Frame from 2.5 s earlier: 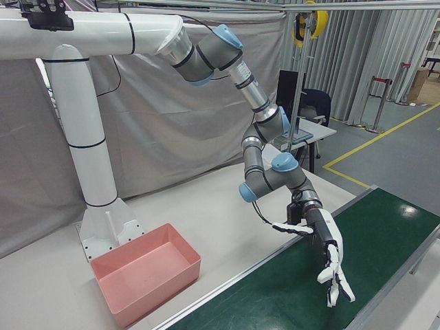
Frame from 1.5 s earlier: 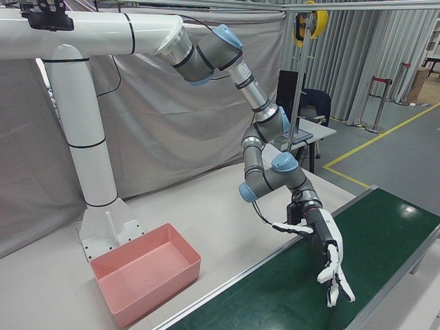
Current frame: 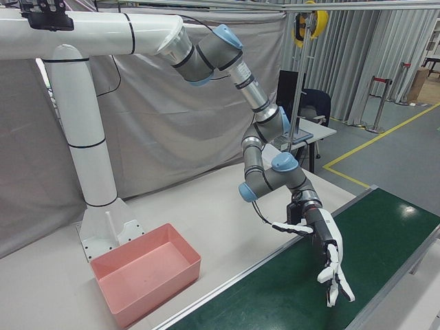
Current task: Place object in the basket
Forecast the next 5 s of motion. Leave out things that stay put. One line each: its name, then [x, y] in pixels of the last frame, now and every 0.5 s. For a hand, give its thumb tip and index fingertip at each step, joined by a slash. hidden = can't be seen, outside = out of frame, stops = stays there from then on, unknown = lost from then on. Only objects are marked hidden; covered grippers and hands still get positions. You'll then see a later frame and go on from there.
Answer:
drink bottle with yellow cap: hidden [178, 329] [183, 329] [187, 328] [191, 328] [195, 328] [199, 328] [203, 327] [207, 327] [211, 326] [215, 325]
five-fingered robot hand: [272, 224]/[320, 280] [269, 221]/[316, 276] [266, 226]/[316, 284] [259, 232]/[309, 293] [249, 239]/[298, 304] [238, 245]/[286, 314] [231, 253]/[279, 322] [225, 261]/[276, 327] [218, 269]/[270, 329] [206, 276]/[258, 329] [200, 282]/[248, 329]

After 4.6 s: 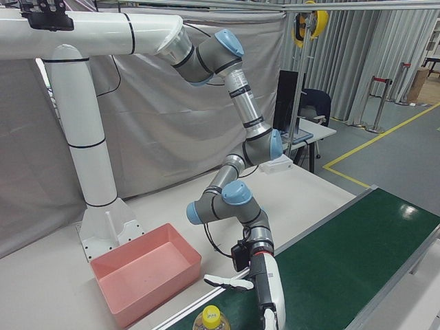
drink bottle with yellow cap: [212, 326] [215, 325] [219, 324] [212, 321] [206, 319] [185, 294] [162, 266] [143, 248] [137, 239] [142, 243] [151, 257]
five-fingered robot hand: [204, 278]/[256, 329] [199, 283]/[246, 329] [193, 289]/[236, 329] [188, 302]/[218, 329] [183, 315]/[200, 329] [170, 281]/[174, 305] [153, 243]/[148, 278] [134, 227]/[129, 258] [130, 220]/[123, 251] [130, 212]/[121, 250] [131, 202]/[120, 253]

